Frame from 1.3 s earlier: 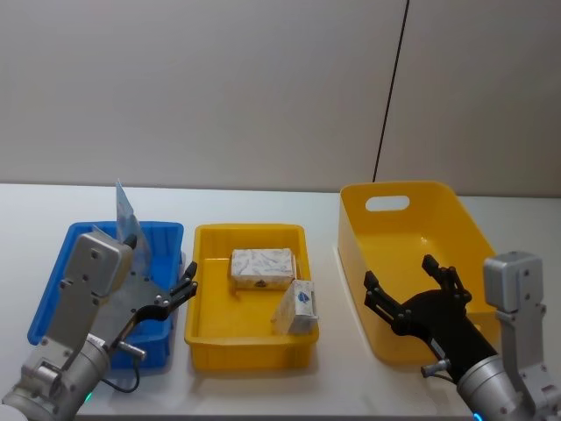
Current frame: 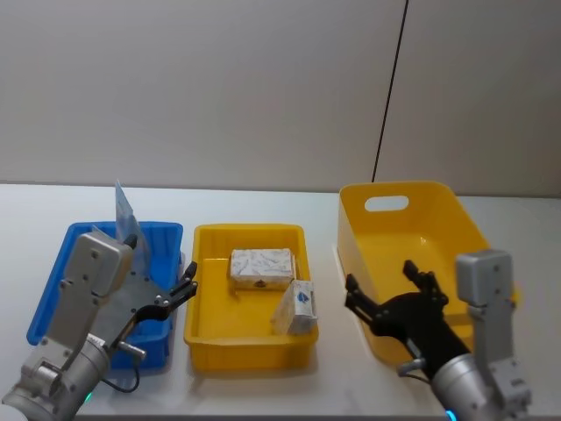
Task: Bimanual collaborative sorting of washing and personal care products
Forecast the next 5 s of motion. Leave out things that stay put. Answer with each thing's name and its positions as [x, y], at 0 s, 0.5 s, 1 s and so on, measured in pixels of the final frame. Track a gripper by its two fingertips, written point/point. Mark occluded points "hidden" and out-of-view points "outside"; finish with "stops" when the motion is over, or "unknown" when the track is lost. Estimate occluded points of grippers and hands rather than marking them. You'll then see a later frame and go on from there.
white tissue pack with blue logo: [295, 308] [295, 308] [295, 308] [295, 308] [283, 303] [277, 300] [275, 280] [274, 246] [324, 215] [395, 218] [420, 228]
shallow yellow plastic bin: [252, 296] [252, 296] [252, 296] [252, 296] [238, 292] stops
robot's right gripper: [347, 278]/[403, 264] [311, 288]/[365, 276] [287, 300]/[339, 291] [264, 306]/[314, 297] [261, 303]/[295, 297] [269, 298]/[287, 295] [267, 279]/[285, 274] [266, 241]/[285, 235] [317, 210]/[335, 206] [388, 207]/[403, 204] [410, 216]/[426, 213]

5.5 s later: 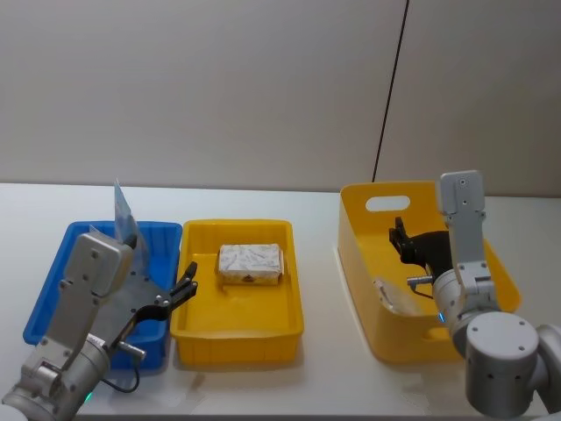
white tissue pack with blue logo: [397, 302] [408, 310] stops
light blue and white refill pouch: [110, 282] [110, 282] [110, 282] [110, 282] [110, 282] [108, 282] [105, 280] [103, 277] [103, 264] [120, 234] [143, 207]
robot's left gripper: [136, 239]/[192, 267] [136, 239]/[192, 267] [130, 239]/[187, 267] [105, 250]/[163, 272] [86, 259]/[144, 276] [77, 262]/[132, 275] [79, 264]/[127, 274] [93, 264]/[117, 269] [97, 251]/[113, 255] [104, 220]/[120, 224] [141, 191]/[157, 197]
robot's right gripper: [399, 219]/[443, 212] [379, 215]/[435, 205] [362, 211]/[418, 198] [357, 210]/[413, 196] stops

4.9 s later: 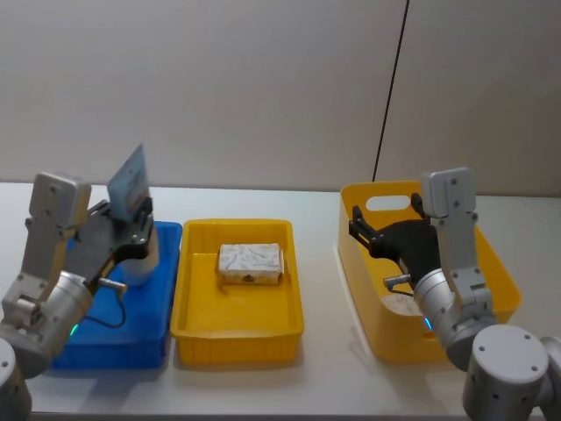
light blue and white refill pouch: [134, 210] [178, 198] [221, 186] [233, 182] [238, 181] [241, 181] stops
robot's left gripper: [131, 196]/[147, 202] [191, 177]/[206, 184] [226, 171]/[241, 178] [237, 168]/[252, 175] [241, 167]/[255, 175] [242, 167]/[256, 175] [242, 167]/[256, 174] [242, 167]/[256, 174] [242, 167]/[256, 174] [241, 167]/[256, 174] [237, 164]/[264, 176]
robot's right gripper: [355, 209]/[412, 195] [355, 209]/[412, 195] [354, 210]/[411, 196] [338, 219]/[393, 200] [306, 237]/[356, 209] [265, 259]/[307, 220] [241, 255]/[281, 214] [235, 242]/[274, 200] [226, 234]/[261, 198] [219, 227]/[243, 203] [210, 227]/[235, 204]

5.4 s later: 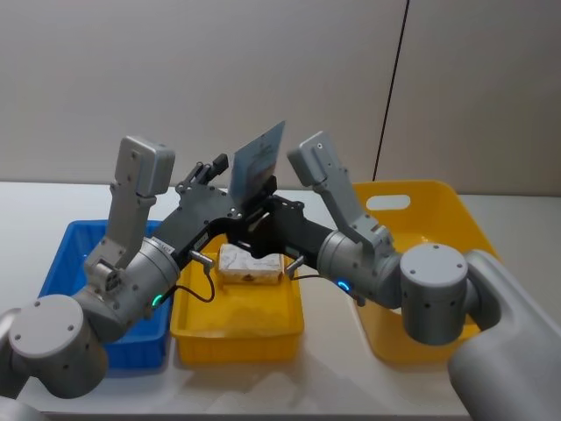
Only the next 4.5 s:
light blue and white refill pouch: [252, 182] [301, 179] [360, 180] [406, 191] [427, 206] [425, 237] [424, 253] [428, 252] stops
robot's right gripper: [222, 219]/[249, 199] [266, 210]/[295, 195] [324, 205]/[355, 196] [385, 217]/[417, 214] [403, 235]/[436, 230] [396, 236]/[445, 228] [397, 232]/[448, 223] [410, 216]/[463, 209] [418, 202]/[472, 196] unknown

